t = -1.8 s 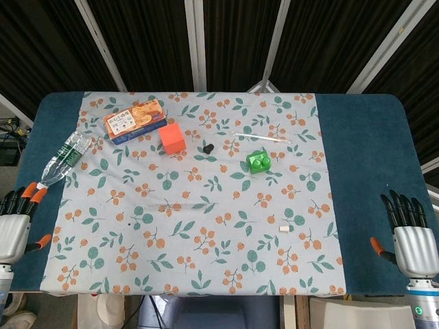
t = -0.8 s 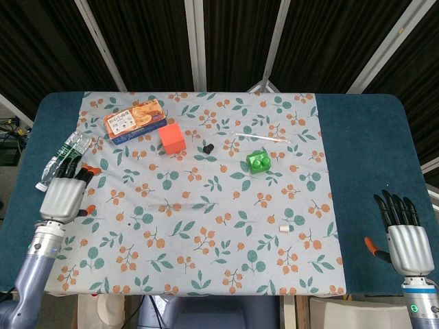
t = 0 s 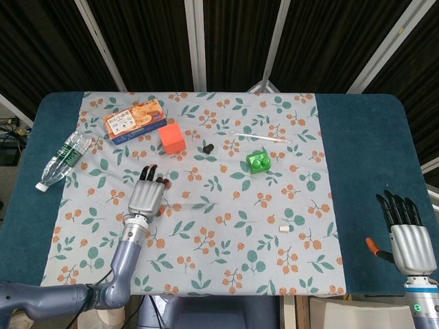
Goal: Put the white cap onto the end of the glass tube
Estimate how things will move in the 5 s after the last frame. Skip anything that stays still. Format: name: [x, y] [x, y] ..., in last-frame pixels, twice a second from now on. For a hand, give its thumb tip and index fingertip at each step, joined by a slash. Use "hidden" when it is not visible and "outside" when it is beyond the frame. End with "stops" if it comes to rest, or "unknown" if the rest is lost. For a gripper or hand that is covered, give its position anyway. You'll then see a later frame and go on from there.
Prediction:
clear glass tube: [177, 207] [177, 207] [177, 207] [179, 209] [181, 207] [173, 195] [160, 186] [147, 180] [143, 179] stops
left robot hand: [163, 208]/[169, 185] [170, 213]/[175, 194] [172, 213]/[176, 199] [174, 214]/[177, 204] [178, 209]/[180, 200] [172, 199]/[172, 190] [157, 192]/[156, 182] [143, 185]/[140, 176] [140, 184]/[138, 175] stops
right robot hand: [368, 239]/[377, 195] [368, 239]/[378, 195] [368, 238]/[378, 195] [368, 238]/[379, 194] [368, 238]/[379, 195] [363, 235]/[374, 191] [343, 235]/[345, 200] [319, 238]/[312, 213] [304, 239]/[297, 217] [294, 237]/[289, 219] [289, 234]/[286, 220]

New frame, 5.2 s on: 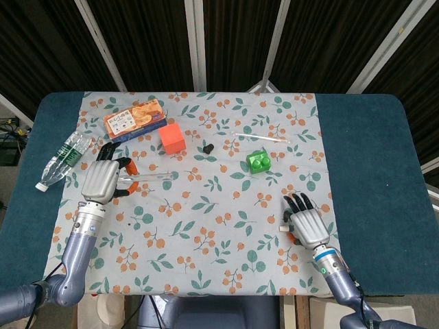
clear glass tube: [141, 178] [141, 178] [156, 175] [183, 175] [206, 175] [213, 171] [219, 171] [225, 172] [229, 173] stops
small white cap: [284, 229] [284, 230] [287, 212] [296, 178] [296, 160] [290, 160] [286, 155] [280, 162] [272, 160] [266, 162] [265, 163]
left robot hand: [137, 183]/[135, 174] [138, 183]/[136, 174] [152, 179]/[150, 170] [182, 179]/[181, 170] [202, 181]/[200, 172] [211, 178]/[208, 169] [216, 178]/[213, 170] [221, 179]/[219, 171] [223, 181]/[221, 172] [226, 181]/[223, 172] [227, 183]/[224, 174]
right robot hand: [288, 234]/[285, 221] [287, 234]/[286, 224] [290, 217]/[290, 208] [298, 183]/[298, 172] [300, 165]/[299, 155] [295, 164]/[292, 154] [291, 160]/[283, 148] [284, 166]/[277, 155] [276, 164]/[268, 153] [270, 166]/[263, 155] [270, 167]/[262, 156]

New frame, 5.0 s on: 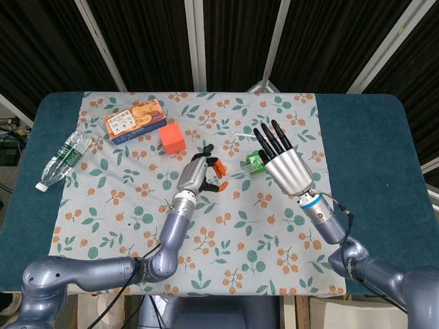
clear glass tube: [232, 174] [231, 174] [232, 174] [233, 175] [234, 177] [235, 178] [236, 179] [236, 180] [233, 179] [224, 183] [216, 191]
small white cap: [265, 163] [266, 164] [263, 166] [262, 166] [262, 167] [261, 168] [260, 169] [260, 169] [260, 171] [253, 178] [246, 191]
left robot hand: [227, 183]/[224, 174] [226, 182]/[224, 173] [226, 183]/[224, 174] [228, 184]/[225, 175] [230, 185]/[226, 177] [231, 186]/[228, 178] [232, 187]/[229, 179] [233, 188]/[230, 180] [230, 187]/[227, 179] [223, 190]/[219, 182] [216, 199]/[214, 190]
right robot hand: [270, 167]/[262, 156] [270, 168]/[263, 157] [268, 170]/[260, 160] [266, 170]/[259, 160] [266, 171]/[259, 161] [265, 172]/[258, 162] [264, 173]/[256, 164] [265, 174]/[254, 160] [271, 174]/[248, 145] [278, 174]/[255, 143] [286, 174]/[263, 140]

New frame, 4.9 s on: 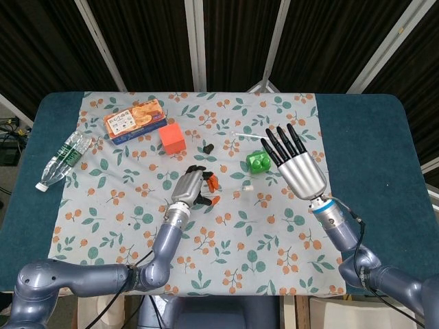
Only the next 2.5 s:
clear glass tube: [218, 189] [209, 198] [201, 206] [196, 212] stops
small white cap: [248, 188] [238, 202] [230, 216] [225, 224] stops
left robot hand: [219, 197]/[216, 188] [207, 203]/[206, 194] [196, 207]/[196, 190] [181, 200]/[183, 167] [125, 204]/[127, 162] [61, 228]/[53, 182]
right robot hand: [285, 173]/[262, 140] [290, 175]/[268, 139] [296, 176]/[275, 139] [304, 176]/[291, 140] [335, 209]/[341, 165] [375, 240]/[390, 194]

